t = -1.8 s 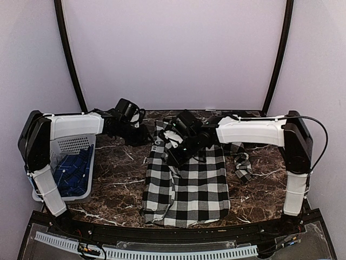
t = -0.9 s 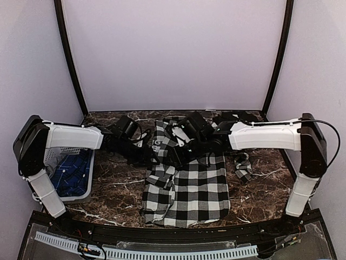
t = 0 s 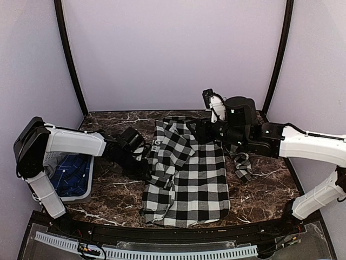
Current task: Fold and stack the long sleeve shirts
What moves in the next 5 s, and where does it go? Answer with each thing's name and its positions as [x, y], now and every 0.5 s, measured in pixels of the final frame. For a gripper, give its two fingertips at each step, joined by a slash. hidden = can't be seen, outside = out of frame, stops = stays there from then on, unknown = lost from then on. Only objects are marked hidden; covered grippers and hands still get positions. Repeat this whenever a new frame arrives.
robot's left gripper: [146, 179]/[151, 179] [150, 183]/[150, 183] [152, 181]/[152, 181] [149, 185]/[149, 185] [146, 189]/[147, 189] [139, 185]/[144, 185] [148, 195]/[151, 195] [141, 212]/[143, 212] [154, 189]/[156, 188] [173, 174]/[174, 173] [165, 169]/[166, 168]
robot's right gripper: [186, 124]/[198, 121] [193, 118]/[206, 115] [191, 125]/[204, 122] [186, 132]/[199, 128] [184, 136]/[196, 132] [175, 149]/[183, 146] [155, 155]/[158, 154] [157, 166]/[160, 166] [157, 163]/[160, 163] [172, 135]/[175, 135] [196, 141]/[200, 141]

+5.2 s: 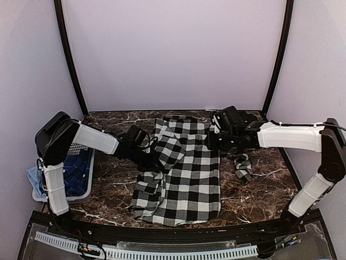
black and white checkered shirt: [185, 170] [180, 174] [180, 174] [180, 173] [178, 171] [178, 170] [174, 172] [172, 173] stops
robot's left gripper: [162, 170]/[163, 170] [159, 175]/[161, 174] [170, 143]/[173, 142] [163, 144]/[166, 142] [160, 142]/[163, 141] [159, 140]/[162, 139] [158, 129]/[162, 127] [157, 148]/[161, 146] [167, 153]/[172, 151] stops
robot's right gripper: [205, 142]/[209, 142] [230, 150]/[241, 152] [244, 154]/[255, 158] [250, 161]/[259, 165] [246, 168]/[253, 171] [256, 149]/[257, 149] [224, 139]/[224, 139] [177, 151]/[183, 150] [181, 156]/[191, 155] [180, 158]/[191, 158] [176, 158]/[182, 159]

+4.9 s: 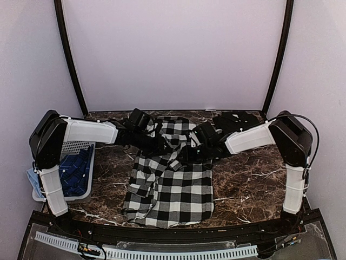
black and white checkered shirt: [171, 173] [171, 173] [171, 173] [171, 173] [171, 173] [171, 171] [172, 169] [180, 169] stops
robot's left gripper: [167, 154]/[172, 152] [162, 155]/[169, 154] [160, 152]/[171, 152] [161, 156]/[169, 156] [167, 145]/[167, 145] [150, 115]/[151, 115] [147, 109]/[147, 109] [154, 114]/[154, 114] [153, 117]/[154, 117] [153, 111]/[153, 111] [150, 107]/[151, 107]
robot's right gripper: [177, 159]/[184, 160] [171, 153]/[172, 154] [166, 149]/[169, 151] [162, 141]/[166, 144] [183, 138]/[189, 141] [197, 153]/[203, 155] [196, 163]/[200, 165] [205, 157]/[210, 158] [210, 163]/[217, 164] [216, 192]/[223, 192] [230, 195]/[238, 196]

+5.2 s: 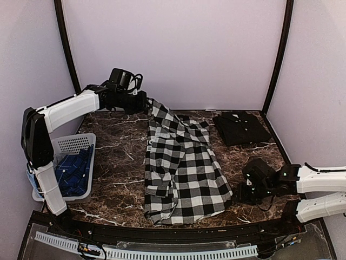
black and white checkered shirt: [183, 168] [182, 168] [181, 167] [175, 166] [173, 165] [171, 164] [172, 166] [172, 167] [172, 168] [172, 170] [173, 171]
robot's left gripper: [150, 107]/[151, 107] [150, 103]/[150, 103] [147, 97]/[148, 97] [136, 92]/[136, 92] [134, 81]/[134, 81] [133, 75]/[133, 74] [132, 91]/[132, 91] [126, 93]/[126, 93] [127, 104]/[128, 104] [128, 120]/[128, 120] [138, 123]/[139, 123]
robot's right gripper: [232, 198]/[238, 199] [231, 200]/[232, 200] [227, 196]/[227, 196] [198, 203]/[198, 203] [189, 201]/[189, 201] [179, 197]/[179, 197] [181, 205]/[181, 205] [180, 205]/[180, 205] [177, 193]/[182, 191] [193, 206]/[195, 206] [189, 195]/[192, 195]

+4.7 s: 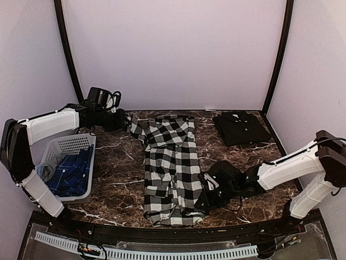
robot's left gripper: [130, 123]/[130, 123] [152, 129]/[152, 129] [167, 148]/[168, 148] [177, 159]/[177, 159] [183, 172]/[184, 172] [185, 177]/[186, 178] [187, 180]/[188, 180] [187, 181]/[194, 184] [179, 154]/[185, 154] [174, 141]/[181, 140] [173, 144]/[179, 142]
robot's right gripper: [195, 207]/[197, 207] [187, 169]/[191, 169] [208, 143]/[214, 144] [211, 147]/[217, 149] [211, 149]/[217, 150] [210, 150]/[216, 151] [210, 151]/[215, 152] [208, 153]/[213, 154] [194, 164]/[199, 164] [185, 178]/[188, 178] [186, 187]/[189, 186]

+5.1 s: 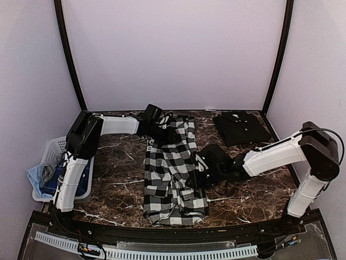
black and white checkered shirt: [174, 172] [174, 172] [174, 172] [174, 170] [174, 165] [174, 163] [174, 163] [174, 163] [171, 166] stops
robot's left gripper: [174, 143]/[180, 141] [171, 131]/[178, 129] [159, 150]/[166, 148] [157, 149]/[163, 147] [157, 140]/[163, 137] [151, 140]/[158, 137] [145, 174]/[151, 172] [142, 195]/[148, 193] [142, 204]/[149, 202] [142, 206]/[145, 205] [134, 186]/[142, 183]
robot's right gripper: [185, 184]/[189, 184] [177, 145]/[180, 146] [179, 151]/[181, 152] [179, 147]/[181, 149] [179, 142]/[182, 144] [186, 142]/[189, 143] [193, 177]/[196, 177] [195, 197]/[199, 196] [191, 207]/[194, 206] [193, 191]/[200, 191] [200, 190]/[207, 192]

